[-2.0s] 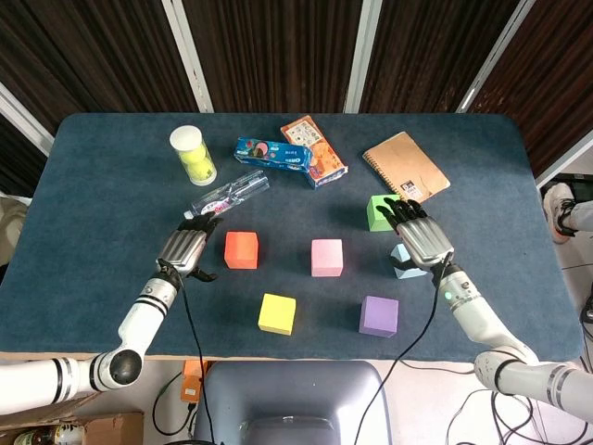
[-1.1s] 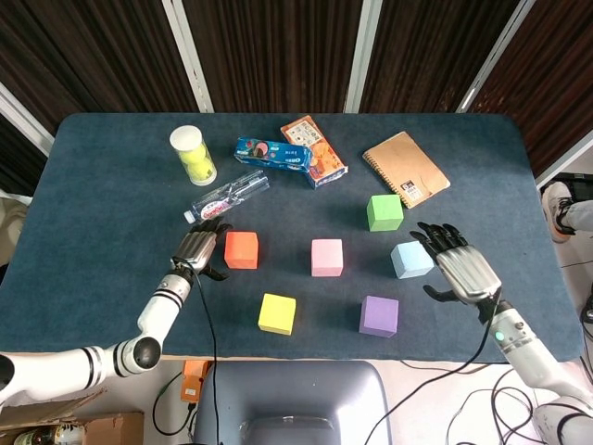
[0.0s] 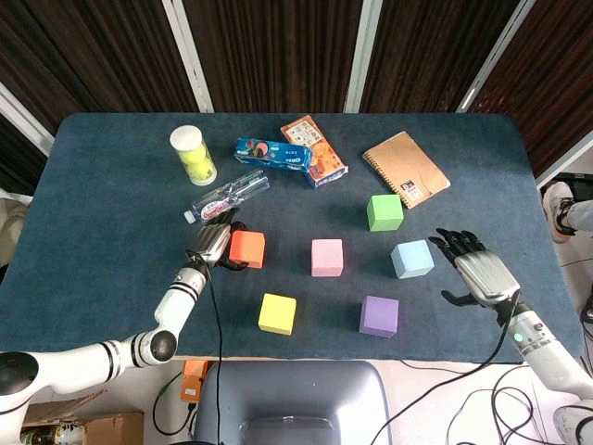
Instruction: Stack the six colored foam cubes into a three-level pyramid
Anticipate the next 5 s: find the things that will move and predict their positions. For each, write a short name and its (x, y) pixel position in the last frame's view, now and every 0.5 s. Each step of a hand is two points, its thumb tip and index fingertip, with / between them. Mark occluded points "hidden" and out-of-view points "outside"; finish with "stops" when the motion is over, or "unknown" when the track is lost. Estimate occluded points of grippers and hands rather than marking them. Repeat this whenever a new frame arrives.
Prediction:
orange foam cube: (247, 249) (271, 259) (285, 256) (293, 256) (299, 259) (305, 263) stops
left robot hand: (246, 264)/(246, 228) (273, 274)/(268, 237) (289, 270)/(280, 235) (296, 270)/(288, 235) (303, 272)/(296, 237) (305, 276)/(298, 241) (296, 281)/(296, 241) (293, 280)/(295, 238) (272, 278)/(276, 232) (180, 290)/(182, 232) (87, 312)/(79, 246)
right robot hand: (442, 292)/(429, 238) (444, 296)/(431, 241) (450, 296)/(438, 241) (455, 294)/(444, 239) (461, 292)/(450, 236) (462, 291)/(452, 235) (463, 291)/(454, 235) (461, 290)/(452, 234) (449, 284)/(439, 228) (408, 276)/(396, 223) (353, 274)/(341, 225)

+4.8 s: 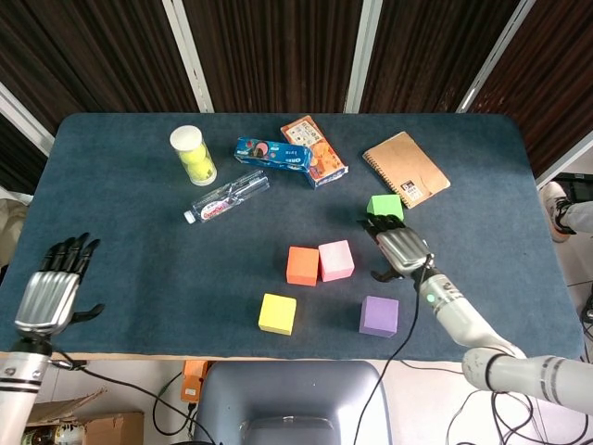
orange foam cube: (303, 266) (303, 266) (303, 266) (299, 264) (291, 261) stops
left robot hand: (103, 306)/(98, 240) (64, 320)/(51, 254) (62, 321)/(50, 255) (60, 321)/(48, 256) (57, 322)/(44, 256) (55, 322)/(42, 257) (53, 322)/(39, 256) (54, 329)/(44, 264) stops
right robot hand: (372, 272)/(359, 222) (324, 277)/(312, 229) (316, 279)/(306, 239) (308, 278)/(299, 242) (300, 276)/(290, 240) (296, 276)/(284, 235) (305, 275)/(289, 225) (347, 277)/(333, 229) (345, 277)/(330, 233) (339, 271)/(329, 231) (333, 266)/(328, 229)

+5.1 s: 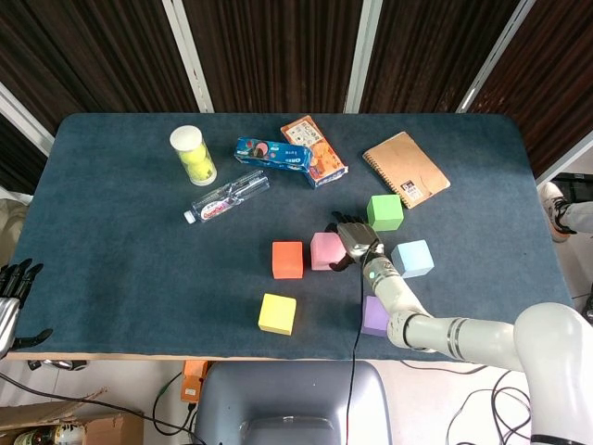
pink foam cube: (328, 251) (325, 258) (323, 259) (318, 258) stops
light blue foam cube: (411, 259) (411, 259) (411, 259) (411, 259) (411, 259) (411, 259) (411, 259) (411, 259) (411, 259) (408, 254) (375, 245)
right robot hand: (331, 265)/(326, 229) (327, 272)/(322, 236) (324, 272)/(320, 237) (320, 273)/(314, 237) (318, 273)/(312, 235) (328, 273)/(319, 227) (377, 277)/(364, 228) (414, 280)/(402, 233) (419, 276)/(410, 237) (414, 267)/(409, 234) (380, 258)/(377, 224)

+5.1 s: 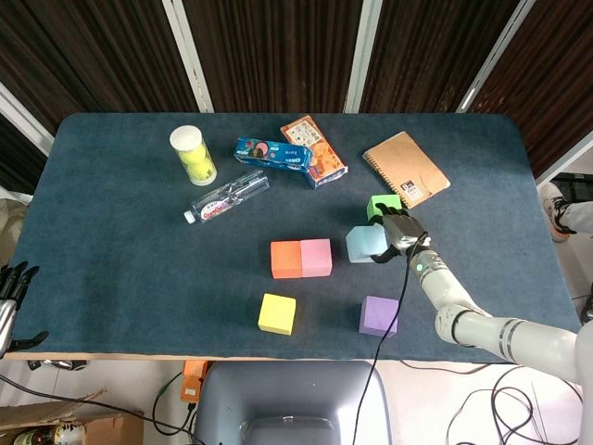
light blue foam cube: (367, 244) (362, 254) (354, 253) (351, 256) (350, 255) (350, 255) (350, 255) (350, 255) (350, 255) (347, 256) (343, 255)
right robot hand: (372, 257)/(369, 222) (367, 266)/(363, 233) (359, 265)/(355, 232) (354, 268)/(351, 235) (359, 268)/(356, 223) (380, 266)/(372, 222) (405, 264)/(396, 241) (386, 272)/(376, 249) (375, 273)/(367, 252) (370, 275)/(362, 252) (368, 276)/(360, 252)

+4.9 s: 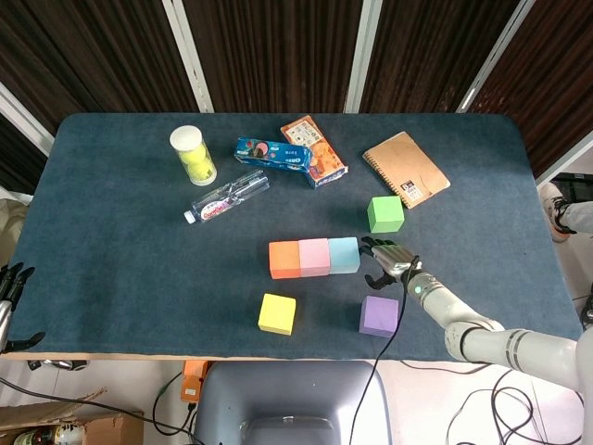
green foam cube: (385, 214) (385, 214) (385, 214) (385, 214) (385, 214) (385, 214) (386, 213) (374, 212) (335, 221) (316, 234) (313, 244)
left robot hand: (44, 334)/(33, 269) (44, 334)/(34, 269) (46, 333)/(36, 268) (52, 333)/(43, 267) (53, 332)/(45, 266) (50, 330)/(41, 265) (48, 332)/(38, 267) (43, 335)/(31, 269) (34, 339)/(21, 273) stops
right robot hand: (366, 276)/(359, 252) (374, 274)/(364, 251) (403, 272)/(393, 235) (420, 254)/(413, 213) (413, 238)/(408, 194) (394, 230)/(392, 190) (391, 227)/(389, 192) (379, 225)/(377, 191) (342, 235)/(337, 197) (323, 248)/(317, 210) (321, 258)/(315, 219)

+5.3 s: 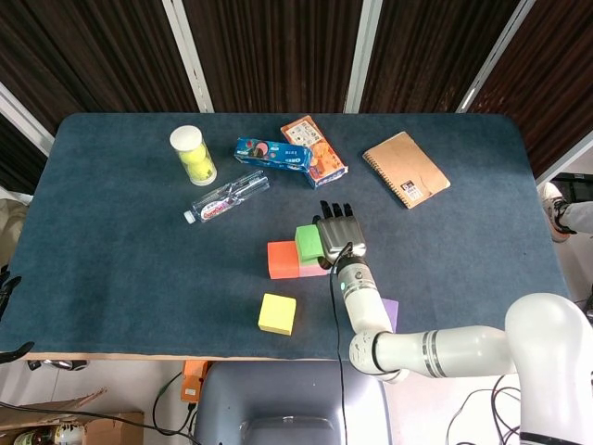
left robot hand: (33, 343)/(20, 277) (29, 344)/(16, 278) (27, 344)/(12, 279) (25, 345)/(9, 279) (23, 345)/(7, 279) (22, 345)/(5, 279) (25, 345)/(9, 279) (31, 344)/(17, 278) stops
right robot hand: (320, 259)/(314, 220) (314, 262)/(310, 223) (312, 262)/(308, 224) (310, 262)/(306, 223) (308, 263)/(304, 220) (312, 264)/(305, 214) (343, 278)/(334, 224) (388, 313)/(378, 258) (395, 334)/(384, 281) (391, 332)/(382, 287) (391, 329)/(385, 291)

